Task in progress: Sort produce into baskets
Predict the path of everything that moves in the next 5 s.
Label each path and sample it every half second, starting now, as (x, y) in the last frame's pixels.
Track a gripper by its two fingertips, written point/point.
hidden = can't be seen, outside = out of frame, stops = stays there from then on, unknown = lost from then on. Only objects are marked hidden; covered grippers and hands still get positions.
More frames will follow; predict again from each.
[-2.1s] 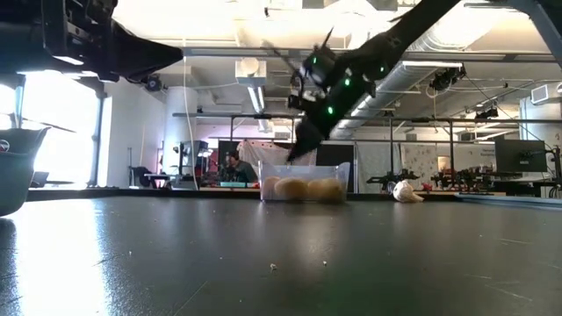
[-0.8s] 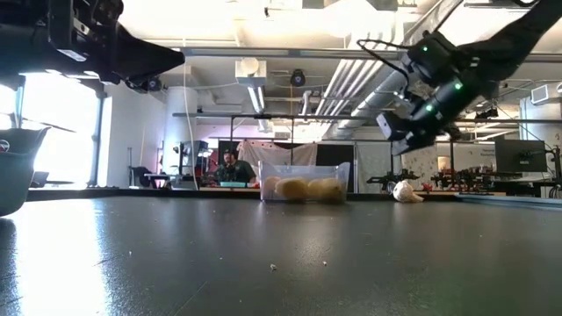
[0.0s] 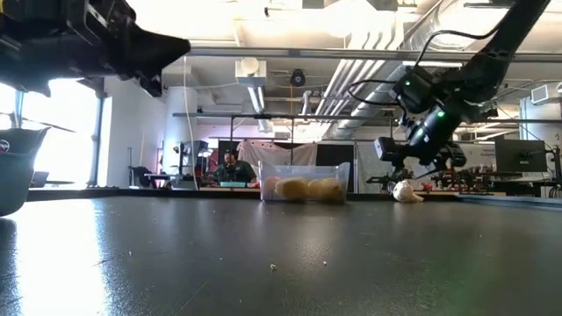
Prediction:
white garlic bulb: (405, 192) (405, 192) (405, 186) (408, 162) (442, 124) (492, 73) hidden hidden hidden hidden hidden
left gripper: (190, 47)/(187, 43) (180, 54)/(177, 51) (172, 40)/(170, 37) (161, 36)/(158, 33) (149, 36)/(146, 32) (146, 35)/(143, 31) (148, 45)/(145, 41) (148, 45)/(145, 41) (148, 47)/(145, 43) (151, 55)/(148, 52) (154, 64)/(151, 61)
right gripper: (393, 176)/(417, 178) (392, 197)/(416, 193) (396, 194)/(413, 189) (401, 169)/(418, 164) (436, 124)/(458, 127) (488, 65)/(518, 74) outside outside outside outside (331, 112)/(335, 115)

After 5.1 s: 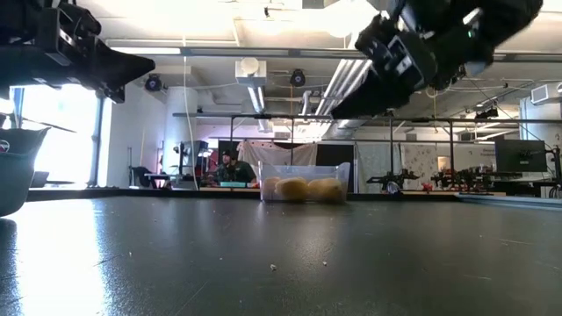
left gripper: (155, 66)/(152, 62) (157, 71)/(155, 68) (158, 77)/(156, 74) (156, 83)/(154, 80) (154, 89)/(152, 86) stops
right gripper: (331, 112)/(335, 115) (369, 109)/(373, 111) (397, 106)/(401, 108) (409, 104)/(412, 106) (420, 102)/(423, 104) stops

